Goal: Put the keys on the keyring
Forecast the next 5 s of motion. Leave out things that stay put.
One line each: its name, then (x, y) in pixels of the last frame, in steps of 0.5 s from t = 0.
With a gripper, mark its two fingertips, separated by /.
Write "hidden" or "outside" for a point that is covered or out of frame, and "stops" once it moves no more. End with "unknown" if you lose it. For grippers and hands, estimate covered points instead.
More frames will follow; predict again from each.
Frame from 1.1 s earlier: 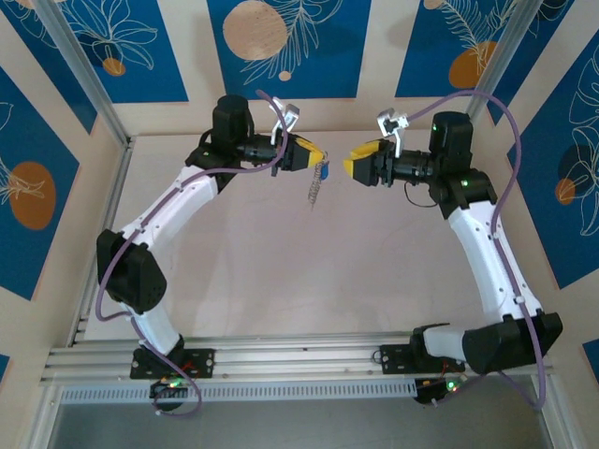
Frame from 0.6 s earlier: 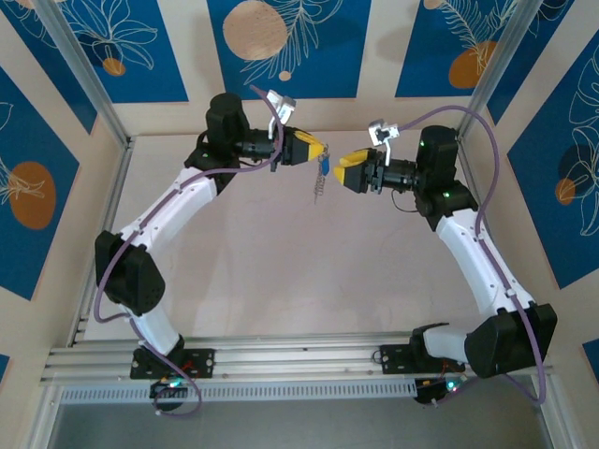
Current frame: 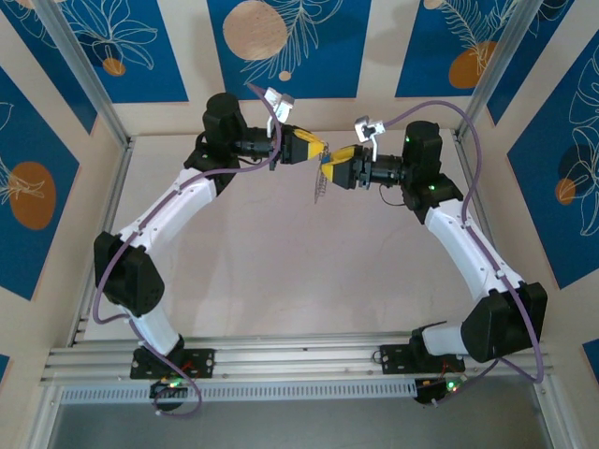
key with blue tag: (326, 160) (329, 157) (336, 155) (338, 148) (337, 148) (337, 150) (334, 154) (338, 146) (341, 142) (338, 143) (327, 142)
robot's left gripper: (323, 147)/(323, 147) (323, 148)/(323, 148) (324, 149)/(324, 149) (325, 150)/(325, 150) (326, 150)/(326, 150) (326, 149)/(326, 150) (326, 149)/(326, 149) (326, 149)/(326, 149) (325, 145)/(325, 154) (313, 148)/(318, 160) (295, 148)/(305, 158)
robot's right gripper: (322, 168)/(327, 159) (324, 163)/(325, 161) (330, 165)/(331, 164) (335, 155)/(335, 154) (331, 155)/(332, 155) (333, 160)/(334, 159) (329, 161)/(329, 160) (334, 151)/(335, 151) (338, 148)/(338, 148) (336, 150)/(336, 150) (324, 150)/(324, 150)

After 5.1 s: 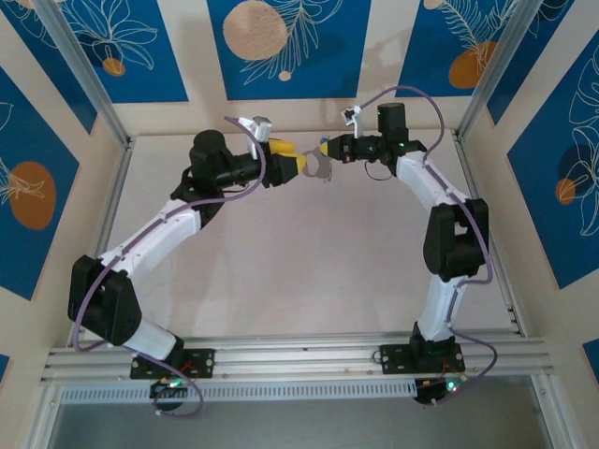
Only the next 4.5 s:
metal keyring plate with rings: (317, 164) (309, 182) (306, 193) (307, 202) stops
key with blue tag: (325, 141) (324, 187) (319, 211) (312, 231) stops
robot's left gripper: (294, 147)/(304, 158) (294, 147)/(303, 157) (294, 152)/(303, 161) (293, 151)/(304, 160) (267, 155)/(289, 168) (192, 181)/(228, 187) (178, 218)/(211, 221) (182, 216)/(213, 219) (183, 211)/(214, 215) (183, 211)/(214, 215)
robot's right gripper: (322, 148)/(322, 147) (321, 187)/(321, 187) (317, 210)/(318, 210) (317, 226)/(327, 226) (343, 191)/(367, 188) (387, 174)/(419, 181) (397, 199)/(430, 205) (382, 217)/(412, 218) (378, 209)/(407, 208) (377, 209)/(407, 208)

